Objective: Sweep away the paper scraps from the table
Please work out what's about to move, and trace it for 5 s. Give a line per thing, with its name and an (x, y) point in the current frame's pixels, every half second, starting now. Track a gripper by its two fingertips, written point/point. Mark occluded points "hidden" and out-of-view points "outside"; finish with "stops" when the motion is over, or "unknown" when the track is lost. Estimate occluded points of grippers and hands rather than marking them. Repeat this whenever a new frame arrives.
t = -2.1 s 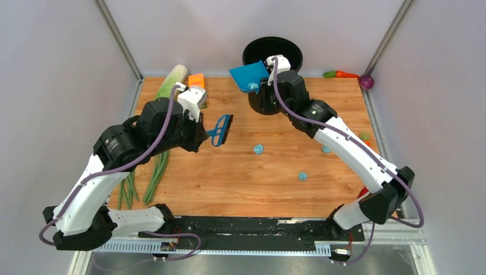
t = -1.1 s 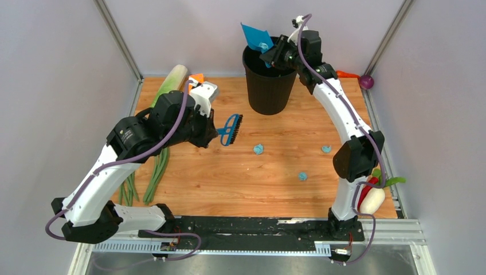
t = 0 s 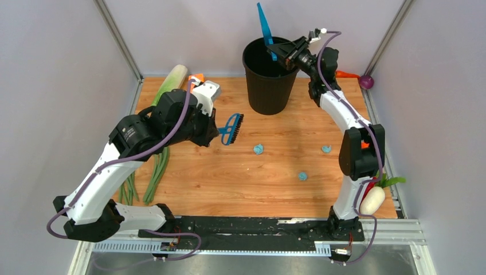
blue hand brush: (229, 129) (229, 129) (230, 131) (235, 132) (240, 132) (245, 131) (245, 129) (243, 129) (248, 137) (255, 147) (259, 153)
blue dustpan: (266, 29) (277, 24) (280, 35) (274, 29) (281, 48) (280, 98) (278, 146) (276, 168) (273, 172) (271, 170) (270, 169)
light blue paper scrap: (259, 149) (259, 149) (259, 149) (259, 149) (259, 149) (259, 149) (259, 149) (259, 149) (259, 149) (263, 153) (267, 158)
robot's left gripper: (218, 132)/(218, 132) (217, 132)/(217, 132) (217, 135)/(217, 135) (221, 135)/(221, 135) (228, 134)/(228, 134) (235, 132)/(235, 132) (237, 129)/(237, 129) (237, 124)/(237, 124) (245, 135)/(245, 135) (252, 141)/(252, 141) (256, 147)/(256, 147)
robot's right gripper: (270, 45)/(270, 47) (280, 41)/(278, 43) (282, 49)/(279, 51) (276, 44)/(275, 46) (288, 61)/(288, 63) (293, 112)/(296, 113) (286, 158)/(290, 158) (285, 178)/(289, 177) (282, 181)/(286, 180) stops

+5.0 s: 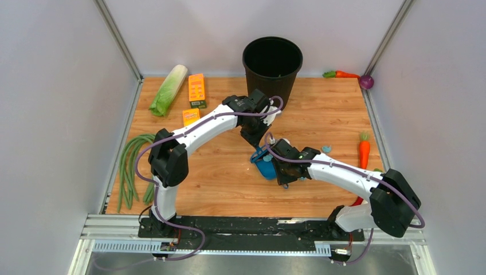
blue hand brush: (259, 153) (260, 155) (259, 156) (247, 145) (231, 136) (222, 143) (219, 146) (214, 149) stops
blue dustpan: (270, 169) (270, 169) (273, 166) (272, 163) (263, 140) (252, 117) (238, 83) (242, 60) (249, 46) (257, 45) (259, 38)
light blue paper scrap: (267, 158) (269, 161) (271, 161) (272, 156) (264, 133) (253, 110) (238, 76) (242, 56) (251, 44) (261, 45) hidden
robot's left gripper: (256, 147)/(256, 147) (257, 149)/(257, 149) (254, 151)/(254, 151) (243, 142)/(243, 142) (226, 136)/(226, 136) (217, 145)/(217, 145) (213, 147)/(213, 147) (209, 150)/(209, 150) (205, 152)/(205, 152) stops
robot's right gripper: (279, 182)/(282, 181) (279, 182)/(283, 181) (280, 179)/(284, 178) (281, 176)/(285, 175) (273, 155)/(276, 154) (263, 135)/(266, 134) (249, 103)/(253, 102) (249, 79)/(253, 78) (255, 65)/(259, 65) (259, 62)/(261, 64) (261, 51)/(261, 53)

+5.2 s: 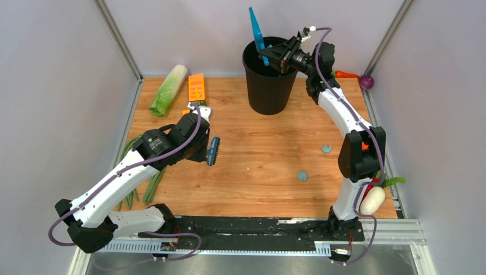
blue hand brush: (212, 150) (213, 152) (217, 154) (249, 156) (295, 149) (322, 144) (323, 146) (294, 147) (265, 145) (304, 170) (295, 170)
blue dustpan: (258, 35) (267, 27) (264, 25) (299, 24) (313, 42) (315, 52) (312, 59) (311, 62) (309, 66) (308, 71) (310, 82)
light blue paper scrap: (326, 149) (326, 149) (326, 149) (326, 149) (326, 149) (326, 149) (322, 149) (291, 151) (252, 152) (248, 153) (248, 153)
light blue paper scrap: (302, 176) (302, 176) (302, 176) (302, 176) (302, 176) (302, 176) (302, 176) (302, 176) (302, 176) (302, 176) (290, 170)
robot's left gripper: (206, 153)/(206, 153) (207, 154)/(207, 154) (209, 155)/(209, 155) (239, 154)/(239, 154) (284, 146)/(284, 146) (316, 139)/(316, 139) (314, 142)/(314, 142) (276, 144)/(276, 144) (255, 141)/(255, 141) (296, 159)/(296, 159) (296, 171)/(296, 171)
robot's right gripper: (261, 50)/(261, 53) (271, 43)/(269, 46) (271, 42)/(269, 45) (298, 42)/(297, 44) (314, 63)/(314, 65) (315, 72)/(315, 74) (313, 78)/(313, 80) (312, 80)/(312, 82) (310, 84)/(311, 87) (310, 88)/(310, 91) (311, 95)/(312, 98)

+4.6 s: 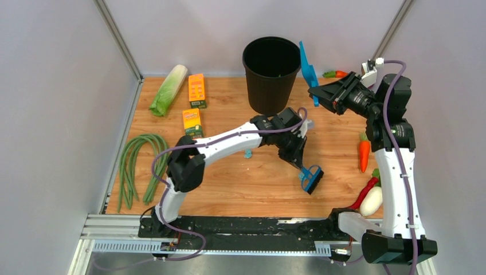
blue hand brush: (310, 176) (291, 168) (272, 160) (264, 149) (243, 134) (228, 133) (233, 141) (241, 146) (250, 153) (259, 159) (263, 162)
blue dustpan: (308, 72) (310, 85) (312, 98) (306, 130) (292, 162) (281, 178) (273, 178) (268, 173) (267, 172) (267, 171) (272, 169)
light blue paper scrap: (248, 153) (248, 153) (248, 153) (248, 153) (248, 153) (248, 153) (248, 153) (249, 154) (256, 161) (263, 167) (269, 172)
light blue paper scrap: (302, 176) (286, 168) (271, 159) (263, 156) (263, 156) (263, 156) (263, 156) (263, 156) (263, 156) (265, 157) (273, 159)
robot's left gripper: (300, 167)/(300, 167) (291, 171)/(291, 171) (265, 153)/(265, 153) (255, 147)/(255, 147) (239, 127)/(239, 127) (223, 125)/(223, 125) (229, 137)/(229, 137) (242, 142)/(242, 142) (253, 149)/(253, 149) (258, 155)/(258, 155) (259, 156)/(259, 156)
robot's right gripper: (310, 90)/(311, 92) (311, 98)/(312, 100) (312, 114)/(314, 117) (303, 144)/(307, 145) (300, 171)/(304, 172) (288, 191)/(292, 190) (282, 192)/(286, 190) (279, 185)/(282, 184) (278, 185)/(282, 184) (279, 185)/(283, 184) (282, 182)/(285, 180)

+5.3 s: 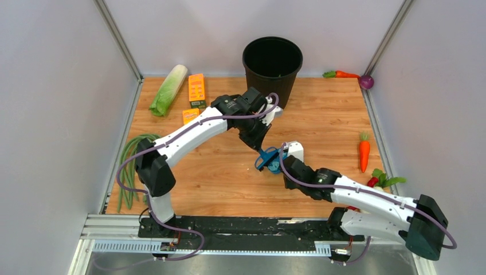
blue hand brush: (267, 157) (262, 144) (238, 129) (224, 139) (216, 151) (214, 153) (214, 156) (217, 156) (222, 153) (225, 152) (227, 153)
blue dustpan: (278, 163) (283, 151) (280, 140) (263, 121) (245, 100) (245, 69) (252, 46) (257, 47) (268, 40) (273, 37) (285, 26)
light blue paper scrap: (273, 167) (279, 157) (277, 147) (261, 129) (244, 109) (242, 78) (249, 52) (261, 50) (271, 47) hidden hidden
light blue paper scrap: (282, 155) (287, 143) (285, 132) (268, 118) (249, 105) (248, 76) (256, 52) (263, 54) (272, 50) hidden hidden
robot's left gripper: (259, 151)/(259, 151) (253, 139)/(253, 139) (229, 129)/(229, 129) (212, 148)/(212, 148) (209, 151)/(209, 151) (207, 155)/(207, 155) (206, 157)/(206, 157) (208, 156)/(208, 156) (214, 153)/(214, 153) (217, 152)/(217, 152) (219, 152)/(219, 152)
robot's right gripper: (285, 178)/(289, 177) (286, 170)/(290, 169) (283, 161)/(287, 160) (270, 142)/(274, 142) (255, 120)/(259, 119) (253, 90)/(257, 89) (255, 64)/(258, 64) (258, 62)/(260, 64) (267, 54)/(267, 57) (274, 51)/(272, 54) (284, 41)/(281, 44)

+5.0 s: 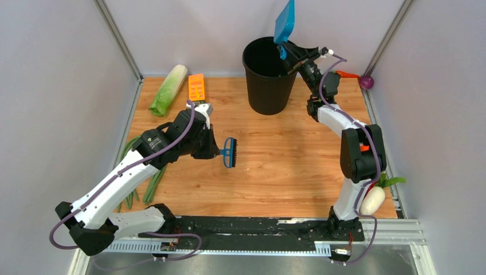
blue hand brush: (227, 153) (228, 153) (227, 156) (225, 161) (229, 172) (242, 179) (250, 181) stops
blue dustpan: (285, 26) (290, 17) (307, 20) (323, 75) (316, 133) (307, 149) (302, 153) stops
robot's left gripper: (219, 152)/(219, 152) (219, 152)/(219, 152) (218, 156)/(218, 156) (216, 161)/(216, 161) (220, 169)/(220, 169) (232, 175)/(232, 175) (237, 178)/(237, 178) (228, 182)/(236, 180) (223, 177)/(232, 176) (215, 148)/(226, 148) (189, 138)/(203, 138)
robot's right gripper: (283, 42)/(281, 44) (290, 24)/(287, 26) (304, 26)/(304, 28) (320, 92)/(322, 95) (314, 151)/(317, 153) (306, 162)/(309, 163) (298, 170)/(301, 172) (293, 171)/(302, 175) (294, 167)/(309, 174) (295, 139)/(315, 148) (303, 134)/(321, 141)

